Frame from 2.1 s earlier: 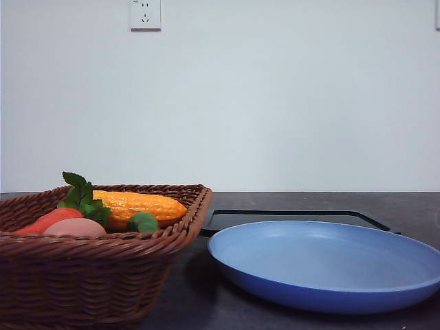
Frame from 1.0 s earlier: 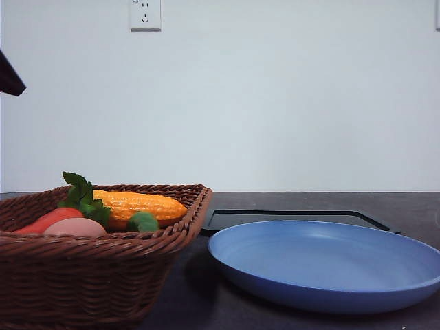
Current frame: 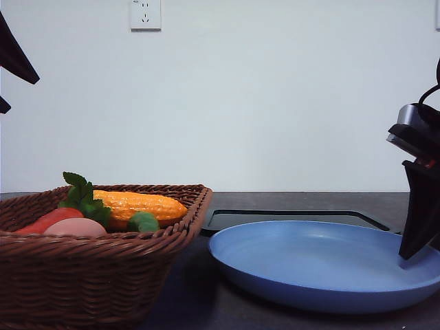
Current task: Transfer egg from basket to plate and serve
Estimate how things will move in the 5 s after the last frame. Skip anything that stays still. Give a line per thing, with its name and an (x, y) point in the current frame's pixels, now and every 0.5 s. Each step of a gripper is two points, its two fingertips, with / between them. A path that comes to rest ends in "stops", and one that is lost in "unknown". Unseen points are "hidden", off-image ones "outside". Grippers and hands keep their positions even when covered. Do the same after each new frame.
blue plate: (328, 266) (339, 243) (356, 174) (357, 116) (358, 115) (358, 115) (343, 118) (313, 124) (244, 139) (249, 145) (266, 161)
brown egg: (74, 238) (74, 238) (74, 238) (75, 238) (76, 237) (76, 237) (111, 118) (156, 21) (226, 35) (246, 118) (266, 137)
left gripper: (36, 81)/(8, 110) (37, 101)/(5, 132) (61, 148)/(23, 173) (84, 227)/(42, 230) (88, 253)/(41, 247) (91, 253)/(45, 247) (131, 126)/(92, 134) (181, 21)/(145, 44) (256, 30)/(209, 62) (278, 128)/(215, 129) (279, 131)/(217, 133)
right gripper: (404, 257)/(419, 270) (414, 248)/(428, 263) outside outside outside outside outside (399, 123)/(412, 133) (341, 139)/(356, 145) (350, 139)/(364, 147) (361, 154)/(375, 161)

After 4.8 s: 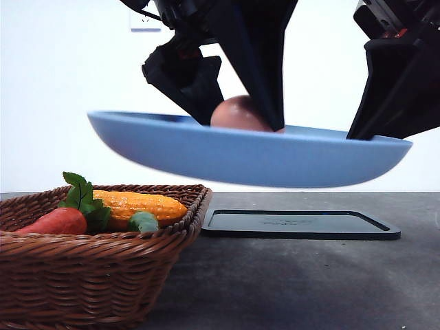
blue plate: (250, 149) (285, 175) (314, 197) (297, 195) (288, 200) (291, 212) stops
brown egg: (246, 121) (289, 155) (322, 184) (299, 186) (282, 194) (283, 207) stops
left gripper: (279, 131)/(217, 133) outside outside outside outside outside outside outside outside outside (13, 74)/(7, 78)
right gripper: (349, 142)/(364, 149) (375, 168)/(388, 175) (392, 190)/(404, 197) (361, 190)/(370, 194) (341, 196)/(349, 198) (341, 205)/(355, 211) (345, 174)/(364, 183) (345, 76)/(351, 78) (335, 30)/(339, 33) (340, 55)/(344, 59) (344, 80)/(348, 86)

